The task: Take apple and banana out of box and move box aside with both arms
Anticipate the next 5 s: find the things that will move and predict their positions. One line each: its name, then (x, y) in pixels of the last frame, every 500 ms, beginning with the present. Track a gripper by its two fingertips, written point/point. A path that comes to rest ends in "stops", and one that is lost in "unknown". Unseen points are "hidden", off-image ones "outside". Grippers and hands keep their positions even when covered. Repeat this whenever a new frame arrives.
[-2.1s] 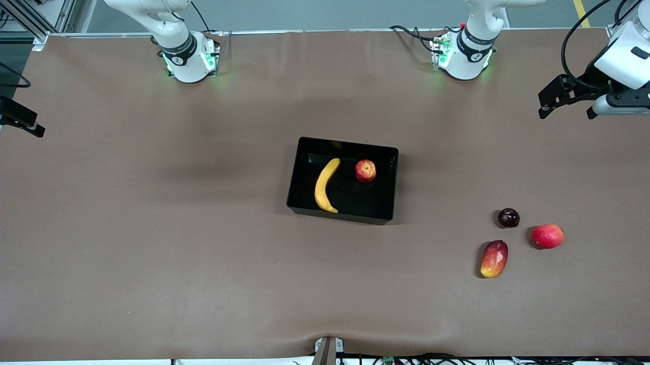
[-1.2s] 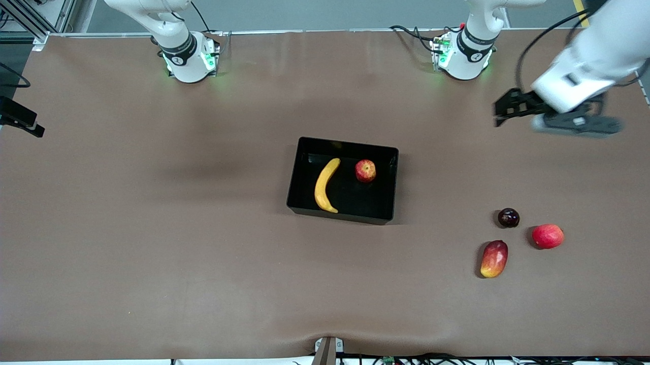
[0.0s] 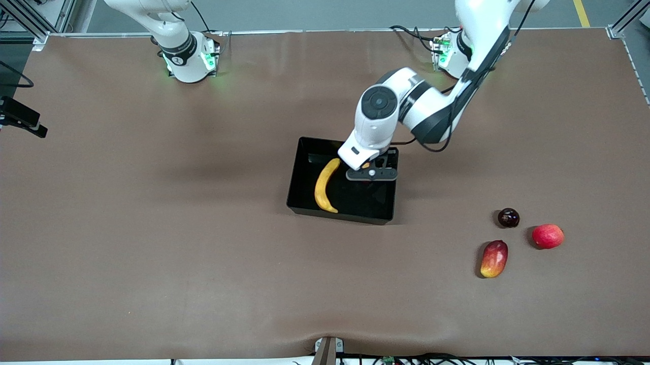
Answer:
red-yellow apple: (366, 170) (366, 170) (366, 170) (366, 170) (368, 172) (402, 187) (459, 210) (503, 234) (529, 254) (531, 267) (529, 267)
robot's left gripper: (353, 164)/(382, 165) (349, 168)/(376, 169) (351, 168)/(378, 170) (353, 171)/(372, 173) (352, 176)/(372, 177) (378, 187)/(401, 187) (454, 212)/(479, 216) (504, 234)/(527, 243) (523, 251)/(545, 263) (522, 262)/(543, 273) (518, 261)/(538, 273)

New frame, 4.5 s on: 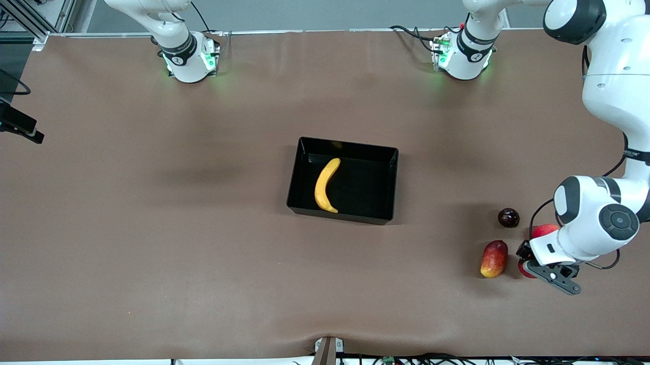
robot's left gripper: (522, 262)/(543, 273) (518, 261)/(538, 273) (519, 261)/(548, 277) (514, 257)/(546, 272) (480, 230)/(514, 240) (416, 203)/(449, 208) (355, 187)/(385, 193) (323, 180)/(350, 185) (316, 179)/(341, 183) (323, 181)/(334, 183) (322, 189)/(332, 191)
robot's right gripper: outside/(41, 140) outside/(41, 140) outside/(41, 140) outside/(41, 140) outside/(40, 140) outside/(39, 140) outside/(42, 140) (1, 140)/(44, 141) (35, 162)/(73, 163) (64, 181)/(100, 179) (113, 179)/(145, 181)

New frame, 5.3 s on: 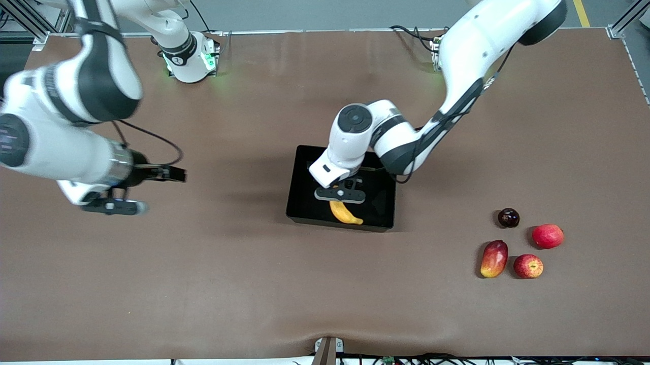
yellow banana: (342, 200) (394, 213) (445, 228) (458, 231) (460, 231) stops
black box: (342, 189) (342, 189) (342, 189) (342, 189) (335, 189) (326, 189) (301, 187) (234, 185) (189, 186) (149, 184) (140, 184)
robot's left gripper: (328, 193)/(340, 194) (371, 201)/(384, 202) (437, 212)/(449, 217) (454, 214)/(463, 221) (455, 215)/(463, 222) (457, 217)/(465, 224) (455, 217)/(466, 226) (456, 217)/(479, 233) (464, 215)/(493, 230) (476, 208)/(510, 221) (475, 198)/(512, 205)
robot's right gripper: (151, 176)/(184, 178) (209, 175)/(242, 178) (257, 181)/(286, 184) (277, 183)/(303, 186) (289, 185)/(294, 185) (285, 186)/(287, 186) (247, 181)/(249, 182) (172, 181)/(174, 182) (130, 182)/(131, 182) (91, 184)/(92, 184) (92, 184)/(93, 184)

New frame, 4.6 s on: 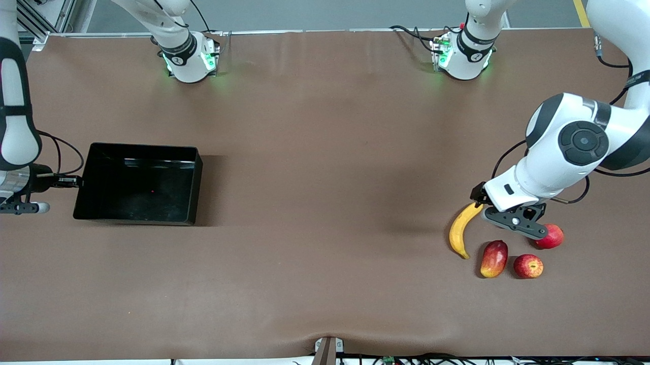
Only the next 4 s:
robot's left gripper: (478, 206)/(512, 218) (472, 195)/(509, 200) (504, 198)/(543, 198) (514, 191)/(553, 189) (515, 186)/(554, 184) (514, 178)/(558, 175) (519, 155)/(563, 151) (527, 131)/(570, 128) (525, 125)/(569, 124)
robot's right gripper: (85, 184)/(86, 184) (95, 184)/(96, 184) (87, 184)/(95, 183) (14, 205)/(40, 185) outside/(0, 209) outside/(22, 210) (15, 169)/(54, 168) (29, 144)/(71, 146) (21, 136)/(62, 139)

